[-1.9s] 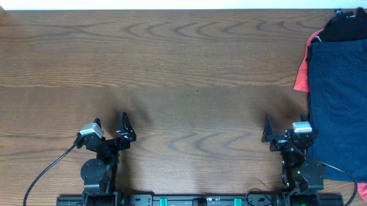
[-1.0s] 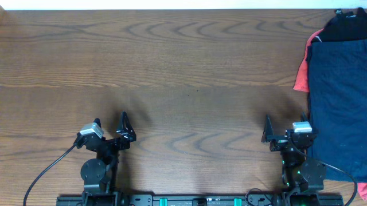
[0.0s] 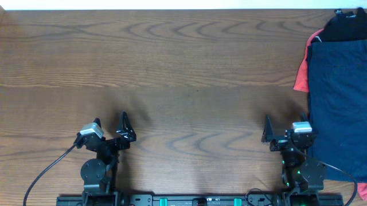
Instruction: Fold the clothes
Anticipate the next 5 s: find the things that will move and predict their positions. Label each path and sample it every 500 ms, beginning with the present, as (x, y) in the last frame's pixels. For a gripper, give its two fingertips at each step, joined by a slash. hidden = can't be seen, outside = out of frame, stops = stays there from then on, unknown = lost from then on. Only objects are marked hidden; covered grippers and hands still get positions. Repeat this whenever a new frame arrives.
robot's right gripper: (267, 115)/(300, 113) (267, 115)/(300, 113) (267, 115)/(300, 113) (267, 115)/(300, 113) (267, 115)/(300, 113) (267, 115)/(300, 113) (267, 114)/(300, 112) (266, 115)/(297, 112) (267, 92)/(303, 84) (261, 56)/(291, 51) (290, 59)/(313, 61)

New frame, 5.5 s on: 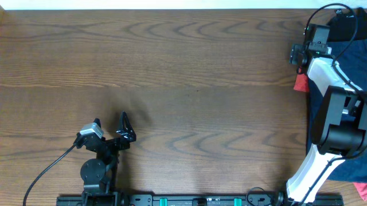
navy blue shorts: (338, 110) (338, 110) (338, 110) (338, 110) (338, 110) (338, 110) (337, 105) (311, 102) (273, 100) (235, 98) (215, 101)
robot's right gripper: (300, 53)/(323, 55) (309, 59)/(322, 60) (315, 61)/(315, 61) (315, 43)/(332, 48) (300, 57)/(321, 63) (313, 61)/(313, 61) (326, 45)/(326, 45) (314, 46)/(314, 46) (240, 49)/(240, 49) (164, 84)/(164, 84) (151, 102)/(151, 102)

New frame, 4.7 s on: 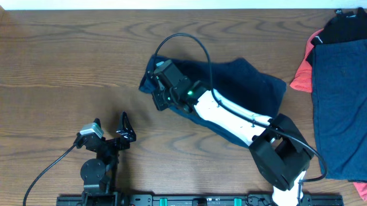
navy blue shorts: (222, 97) (212, 104) (206, 108) stops
robot's left gripper: (99, 119)/(124, 113) (99, 119)/(124, 113) (99, 119)/(124, 113) (99, 119)/(124, 113) (99, 119)/(124, 113) (95, 111)/(123, 108) (102, 87)/(131, 83) (107, 90)/(130, 83) (121, 100)/(137, 92) (129, 102)/(145, 95) (142, 104)/(149, 102)
robot's right gripper: (157, 94)/(157, 94) (148, 109)/(148, 109) (147, 118)/(164, 109) (226, 90)/(254, 89) (262, 101)/(288, 109) (255, 96)/(279, 105) (254, 96)/(278, 105) (254, 97)/(278, 106) (252, 97)/(275, 105) stops

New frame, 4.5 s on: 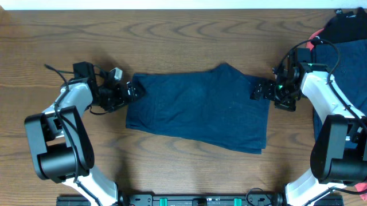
navy blue shorts: (205, 108) (207, 108) (204, 106) (196, 102) (187, 99) (199, 98) (207, 97) (190, 94) (170, 87) (185, 86) (198, 89)
robot's left gripper: (129, 102)/(145, 95) (142, 104)/(149, 102) (140, 106)/(141, 106) (119, 96)/(120, 95) (130, 77)/(131, 77) (166, 77)/(166, 77) (193, 74)/(193, 75) (138, 74)/(138, 74) (123, 73)/(124, 73) (163, 62)/(163, 62) (183, 59)/(184, 60)
robot's right gripper: (251, 97)/(275, 105) (251, 98)/(275, 107) (251, 99)/(275, 108) (247, 94)/(270, 102) (253, 90)/(272, 96) (256, 92)/(266, 96) (253, 94)/(262, 97) (247, 86)/(266, 94) (244, 82)/(265, 90) (241, 88)/(250, 90) (239, 87)/(245, 89)

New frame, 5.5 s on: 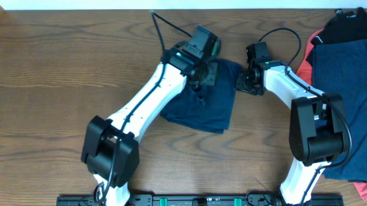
robot's left gripper: (211, 76)/(211, 76) (222, 81)/(223, 81) (220, 80)/(225, 81) (212, 79)/(225, 82) (188, 62)/(209, 65) (173, 66)/(186, 66) (184, 88)/(190, 89) (185, 89)/(191, 90) (184, 89)/(191, 90) (172, 88)/(178, 89) (165, 86)/(167, 86)
robot's right gripper: (238, 86)/(244, 88) (237, 86)/(245, 89) (241, 91)/(249, 94) (250, 81)/(263, 86) (242, 73)/(256, 79) (237, 65)/(240, 66) (226, 74)/(232, 76) (225, 83)/(232, 85) (226, 90)/(226, 90) (233, 89)/(233, 89) (239, 91)/(245, 92)

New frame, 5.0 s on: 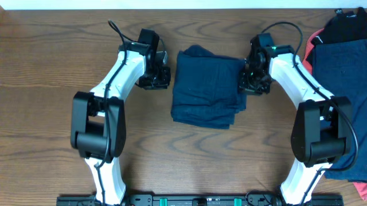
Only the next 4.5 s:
navy blue shorts: (208, 88) (208, 88) (208, 88) (208, 88) (208, 88) (206, 87) (199, 84) (191, 82) (191, 83) (191, 85)
robot's left gripper: (165, 86)/(167, 86) (175, 82)/(175, 82) (179, 84)/(179, 84) (186, 74)/(187, 74) (195, 57)/(195, 57) (191, 66)/(191, 66) (177, 64)/(177, 64) (159, 62)/(161, 62) (173, 96)/(174, 96) (161, 109)/(161, 109)
robot's right gripper: (239, 91)/(245, 92) (231, 89)/(232, 89) (246, 108)/(248, 108) (240, 66)/(244, 67) (227, 61)/(229, 62) (222, 66)/(225, 66) (233, 74)/(235, 75) (229, 60)/(233, 60) (209, 87)/(213, 87) (213, 99)/(216, 99)

